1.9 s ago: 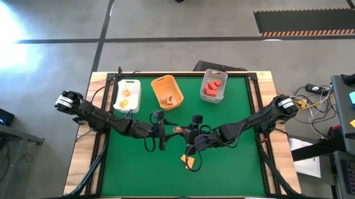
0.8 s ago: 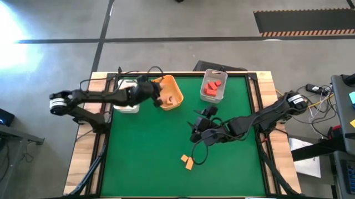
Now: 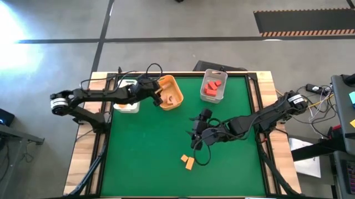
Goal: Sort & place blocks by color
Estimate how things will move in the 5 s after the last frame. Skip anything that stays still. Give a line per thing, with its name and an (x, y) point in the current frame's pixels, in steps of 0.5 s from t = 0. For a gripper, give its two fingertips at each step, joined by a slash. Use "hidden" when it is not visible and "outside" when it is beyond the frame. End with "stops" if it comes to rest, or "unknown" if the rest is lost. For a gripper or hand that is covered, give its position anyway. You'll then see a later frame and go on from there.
small orange block: (185, 158) (185, 158) hidden hidden hidden hidden hidden hidden (177, 136) (177, 137) (173, 133)
robot's left gripper: (159, 83)/(162, 89) (165, 105)/(167, 113) (164, 118)/(165, 127) (161, 116)/(161, 124) (158, 113)/(159, 122) (158, 114)/(159, 122) (161, 117)/(161, 126) (166, 134)/(165, 143) (175, 135)/(175, 144) (177, 134)/(177, 141) (176, 132)/(177, 137)
robot's right gripper: (186, 129)/(189, 120) (184, 148)/(185, 140) (186, 159)/(190, 152) (181, 163)/(186, 154) (183, 159)/(185, 156) (179, 149)/(181, 145) (176, 142)/(177, 137) (177, 136)/(176, 133) (177, 136)/(176, 133) (176, 137)/(175, 134) (175, 135)/(174, 128)

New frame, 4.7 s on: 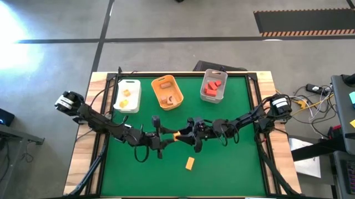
small orange block: (177, 136) (170, 131) (165, 128) hidden hidden hidden hidden hidden hidden hidden (134, 100)
long orange block: (190, 163) (190, 163) (190, 163) (190, 163) (190, 163) (190, 163) (190, 163) (190, 163) hidden (179, 151) (170, 139)
robot's left gripper: (177, 133)/(177, 138) (174, 132)/(174, 137) (154, 109)/(156, 113) (128, 94)/(132, 96) (126, 94)/(132, 98) (134, 96)/(140, 101) (147, 103)/(152, 110) (149, 103)/(153, 110) (150, 103)/(154, 109) (157, 109)/(160, 117) (162, 123)/(163, 133)
robot's right gripper: (176, 136)/(175, 132) (174, 133)/(175, 126) (178, 126)/(180, 120) (178, 125)/(181, 120) (177, 126)/(180, 120) (177, 143)/(178, 136) (194, 164)/(189, 156) (192, 165)/(187, 158) (190, 164)/(187, 160) (182, 152)/(181, 148) (170, 140)/(171, 135)

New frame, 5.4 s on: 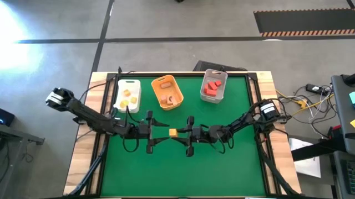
long orange block: (173, 133) (171, 129) (170, 125) (168, 121) hidden hidden hidden (135, 90) stops
robot's left gripper: (169, 126)/(169, 137) (174, 129)/(174, 140) (176, 131)/(176, 137) (172, 118)/(174, 122) (135, 85)/(139, 87) (132, 87)/(139, 90) (141, 88)/(147, 93) (147, 115)/(148, 123) (139, 116)/(139, 116) stops
robot's right gripper: (172, 136)/(173, 132) (172, 136)/(172, 132) (172, 137)/(172, 132) (172, 131)/(176, 121) (184, 121)/(191, 112) (184, 121)/(191, 112) (187, 117)/(195, 108) (198, 111)/(202, 103) (214, 105)/(216, 100) (219, 106)/(220, 103) (226, 109)/(226, 108)

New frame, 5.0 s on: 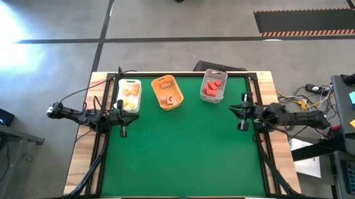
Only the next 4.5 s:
robot's right gripper: (226, 109)/(226, 108) (229, 114)/(229, 113) (227, 117)/(227, 116) stops

